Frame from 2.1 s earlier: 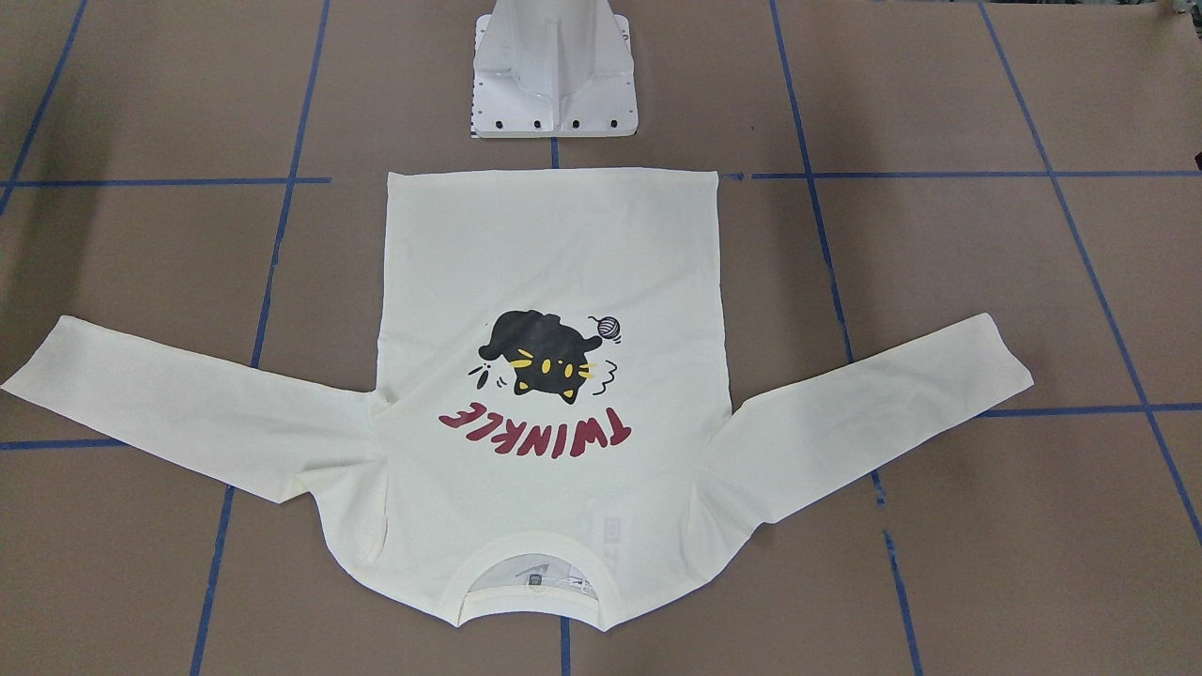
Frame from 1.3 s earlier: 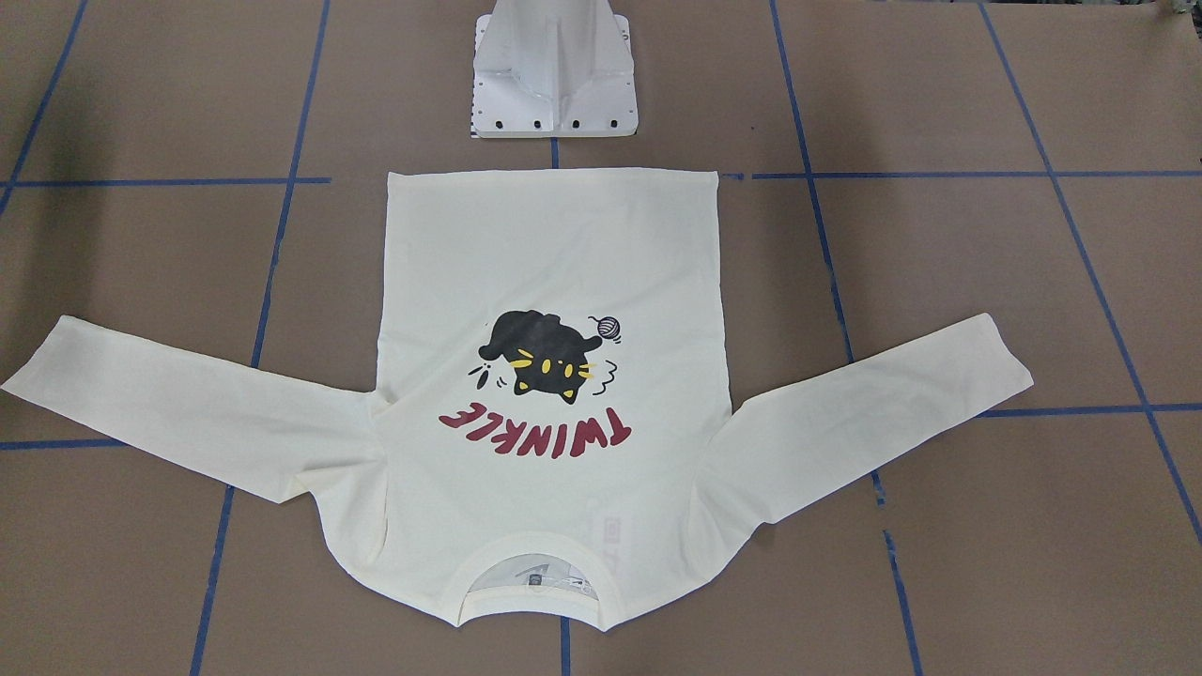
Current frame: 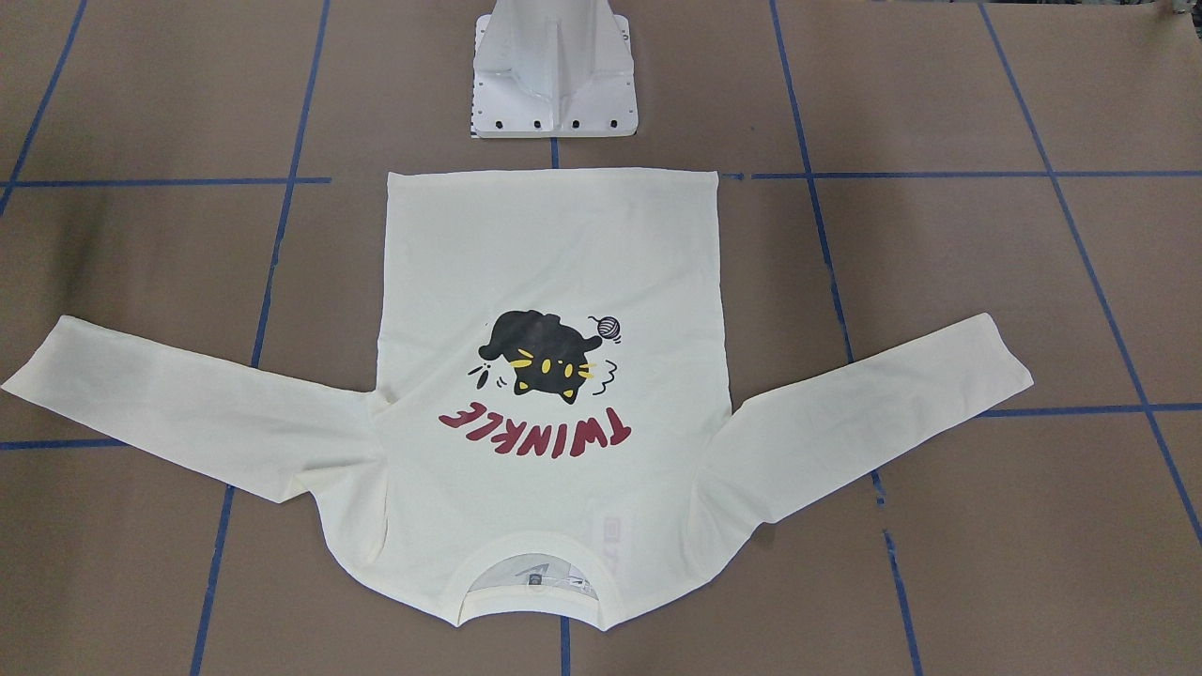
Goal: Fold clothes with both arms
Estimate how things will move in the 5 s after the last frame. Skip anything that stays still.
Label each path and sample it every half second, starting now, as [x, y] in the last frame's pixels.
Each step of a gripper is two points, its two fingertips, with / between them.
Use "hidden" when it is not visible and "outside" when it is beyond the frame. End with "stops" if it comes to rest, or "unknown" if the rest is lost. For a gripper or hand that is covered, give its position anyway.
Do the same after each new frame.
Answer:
cream long-sleeve shirt with cat print: [535, 400] [535, 400] [535, 400] [535, 400] [535, 400] [536, 400] [538, 400] [541, 400] [555, 400] [574, 400] [586, 400]
robot's right gripper: outside outside [8, 372]/outside [36, 377]/outside [35, 380]/outside [30, 384]/[2, 389] [27, 392]/[26, 392] [55, 379]/[54, 379] [143, 363]/[143, 363] [393, 423]/[392, 423] [590, 448]/[589, 448]

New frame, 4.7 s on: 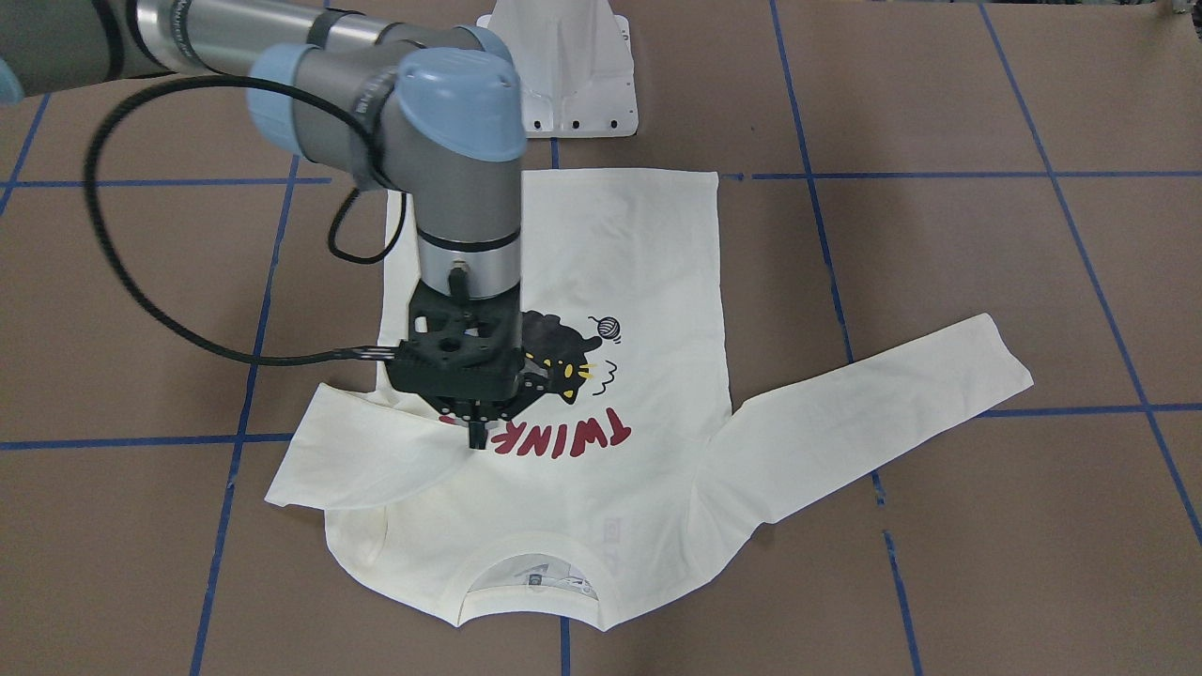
robot's left gripper: outside outside outside outside outside outside/[1146, 246] [1123, 296]/[1049, 269] [1060, 314]/[994, 289] [1023, 332]/[966, 310] [1014, 345]/[961, 324] [1011, 342]/[966, 324]
robot's right gripper: [483, 443]/[482, 443] [628, 437]/[627, 437] [708, 408]/[707, 408] [744, 406]/[705, 401] [725, 423]/[635, 414] [507, 453]/[400, 464] [171, 434]/[54, 471] [84, 388]/outside stops

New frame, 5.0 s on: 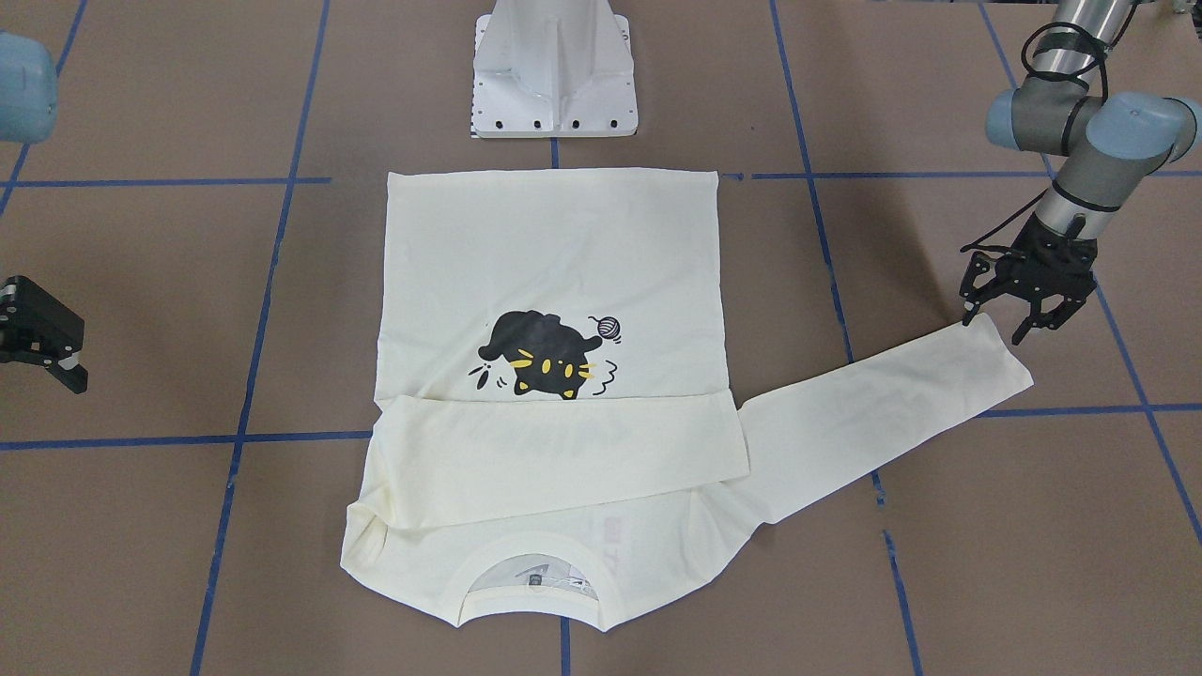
cream long-sleeve shirt with cat print: [592, 400] [592, 400] [592, 400] [592, 400] [592, 400] [591, 400] [590, 400] [584, 400] [573, 400] [560, 399] [551, 398]
robot's left gripper: [1011, 342]/[966, 325] [1012, 340]/[966, 322] [1015, 337]/[969, 319] [1014, 337]/[969, 319] [1007, 336]/[968, 320] [992, 333]/[976, 327] [979, 330]/[977, 329] [949, 361]/[947, 360] [862, 428]/[861, 428] [661, 455]/[659, 455] [477, 411]/[476, 410]

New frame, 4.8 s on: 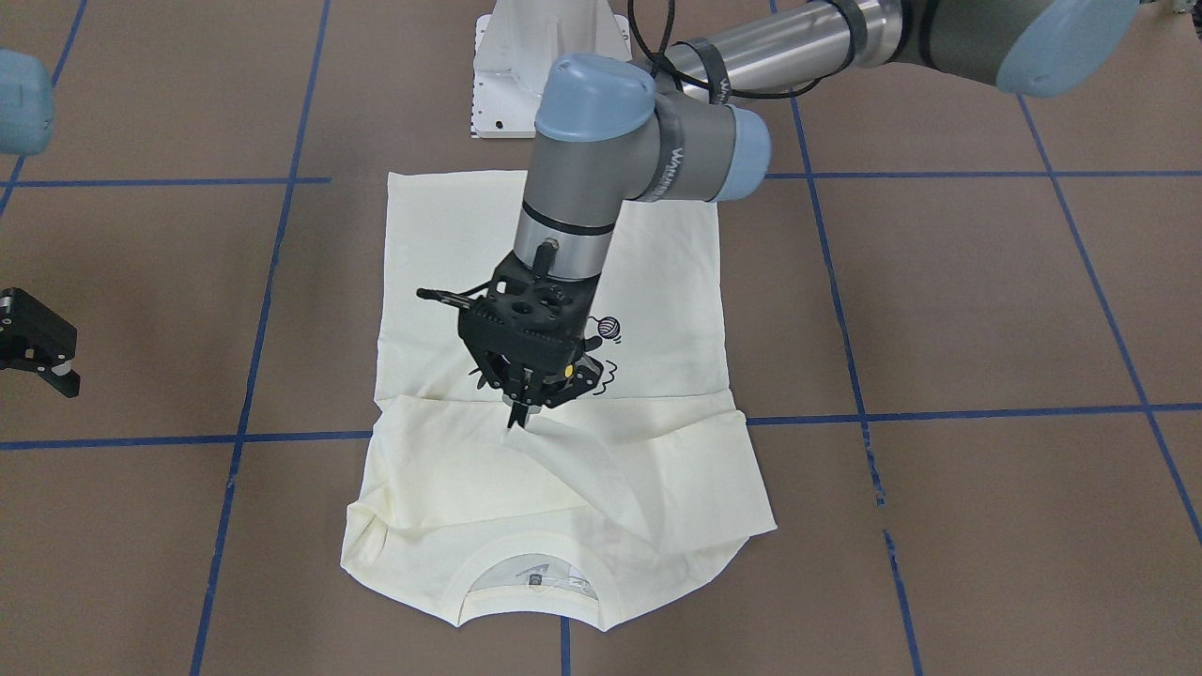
robot's left gripper: [522, 428]/[521, 428] [436, 410]/[434, 409] [404, 403]/[396, 399] [409, 388]/[342, 354] [546, 395]/[472, 354] [826, 415]/[749, 367] [957, 407]/[880, 357] stops
robot's right gripper: [71, 389]/outside [70, 389]/outside [70, 389]/outside [85, 387]/outside [195, 389]/[91, 423] [381, 401]/[289, 426] [504, 415]/[437, 430] [515, 410]/[469, 421] [507, 410]/[475, 420] [501, 411]/[472, 419] [494, 412]/[469, 419]

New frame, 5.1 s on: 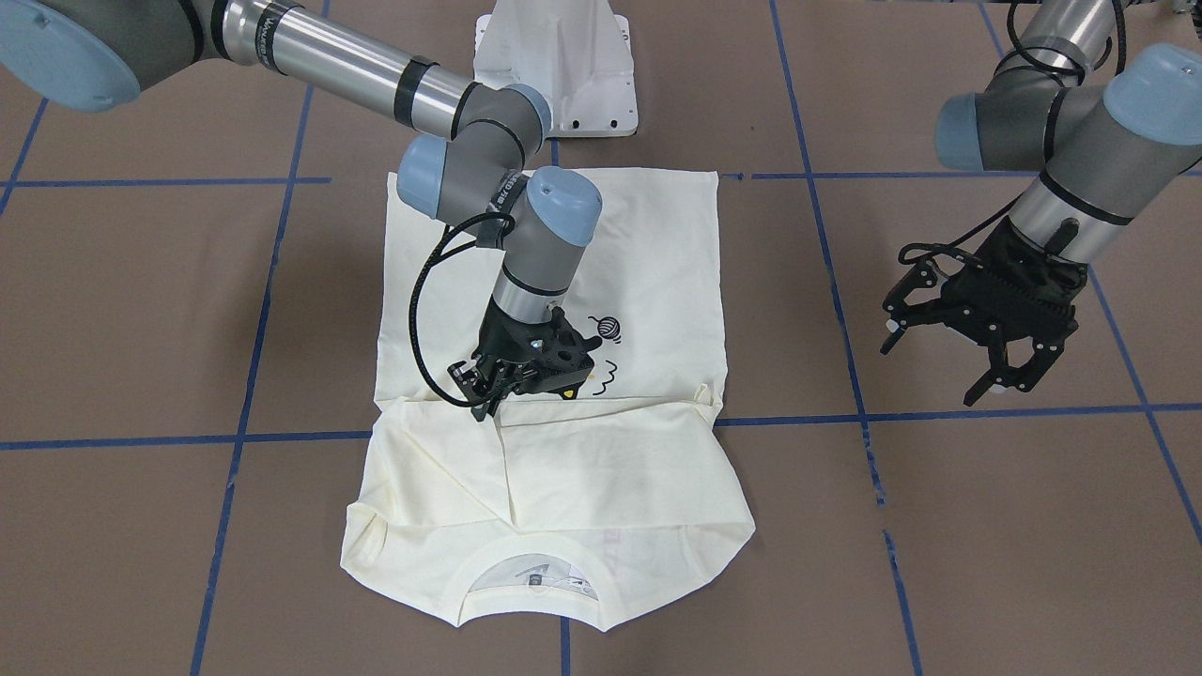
robot's left gripper: [963, 400]/[887, 353] [961, 400]/[885, 352] [960, 400]/[884, 352] [961, 400]/[884, 353] [961, 400]/[885, 353] [952, 351]/[876, 314] [855, 261]/[789, 237] [751, 215]/[714, 208] [737, 190]/[705, 188] [732, 188]/[707, 187] [727, 186]/[702, 185]
robot's right gripper: [490, 413]/[470, 419] [469, 429]/[467, 429] [403, 471]/[402, 472] [369, 489]/[359, 493] [408, 486]/[353, 503] [424, 384]/[343, 400] [419, 227]/[353, 234] [410, 174]/[357, 177] stops

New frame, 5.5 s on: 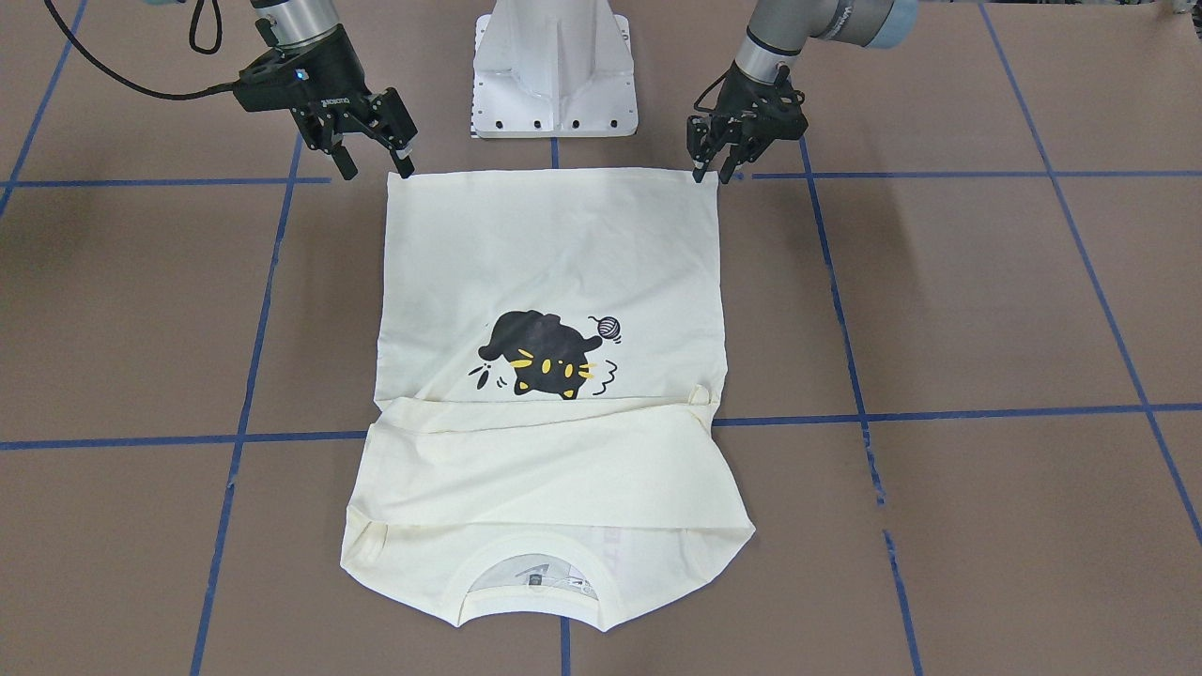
robot's left gripper: [721, 182]/[696, 181] [718, 182]/[697, 181] [720, 184]/[700, 183] [718, 184]/[702, 183] [707, 180]/[706, 180] [697, 171]/[696, 171] [700, 176]/[699, 176] stops
robot's right gripper: [407, 177]/[355, 179] [407, 177]/[355, 179] [407, 178]/[355, 179] [407, 178]/[355, 179] [409, 183]/[359, 183] [404, 194]/[368, 188] [407, 182]/[370, 174] [407, 178]/[377, 172] [408, 178]/[381, 172] [396, 176]/[395, 176] [393, 178]/[393, 178]

